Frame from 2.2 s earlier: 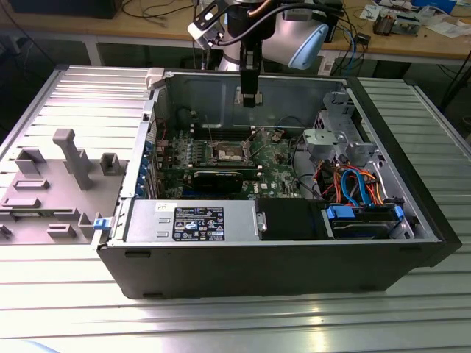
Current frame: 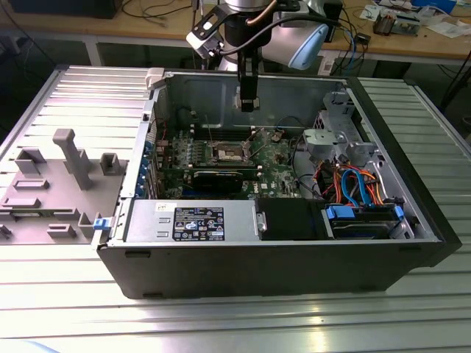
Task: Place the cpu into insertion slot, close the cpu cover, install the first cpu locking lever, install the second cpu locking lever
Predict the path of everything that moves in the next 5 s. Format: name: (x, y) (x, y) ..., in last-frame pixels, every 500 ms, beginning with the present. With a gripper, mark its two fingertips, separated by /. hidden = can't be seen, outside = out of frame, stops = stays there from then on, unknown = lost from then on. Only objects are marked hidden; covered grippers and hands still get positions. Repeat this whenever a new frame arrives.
square silver CPU: (247, 102) (247, 102) (247, 103) (246, 105) (246, 108) (245, 110) (243, 115) (242, 117) stops
gripper: (247, 110)/(246, 96) (247, 110)/(246, 96) (247, 111)/(246, 97) (247, 113)/(245, 99) (247, 117)/(245, 102) (246, 118)/(245, 104) (245, 122)/(244, 108) (242, 126)/(241, 112) stops

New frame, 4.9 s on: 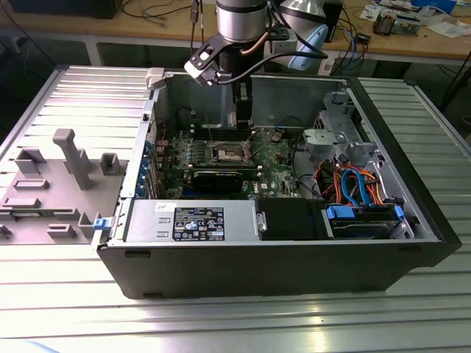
square silver CPU: (241, 119) (241, 120) (240, 121) (240, 121) (240, 122) (240, 122) (240, 123) (239, 125) (238, 127) (237, 129) (236, 131)
gripper: (242, 128)/(240, 113) (242, 129)/(240, 115) (242, 129)/(240, 115) (242, 130)/(240, 115) (242, 130)/(240, 116) (242, 131)/(240, 116) (242, 131)/(240, 117) (242, 131)/(240, 117) (241, 131)/(240, 117) (240, 135)/(238, 120) (238, 139)/(237, 125)

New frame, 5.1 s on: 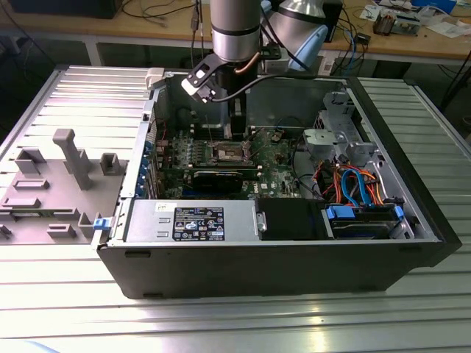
square silver CPU: (236, 132) (236, 132) (236, 133) (236, 134) (236, 134) (235, 135) (235, 135) (235, 136) (235, 137) (234, 139) (232, 143)
gripper: (237, 140)/(236, 125) (237, 141)/(236, 126) (237, 141)/(236, 127) (237, 142)/(236, 127) (237, 142)/(236, 128) (237, 143)/(236, 129) (236, 143)/(235, 129) (236, 143)/(235, 129) (236, 144)/(235, 130) (235, 148)/(234, 134) (234, 152)/(233, 137)

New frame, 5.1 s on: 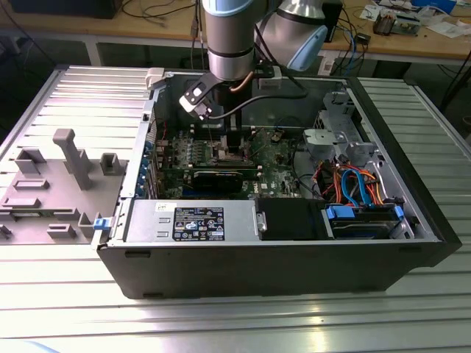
gripper: (233, 152)/(232, 138) (232, 157)/(231, 142) (231, 159)/(231, 145) (231, 160)/(230, 146) (231, 161)/(230, 146) (231, 161)/(230, 147) (231, 161)/(230, 147) (231, 162)/(230, 145) (231, 162)/(230, 145) (229, 148)/(229, 147) (229, 148)/(229, 147)

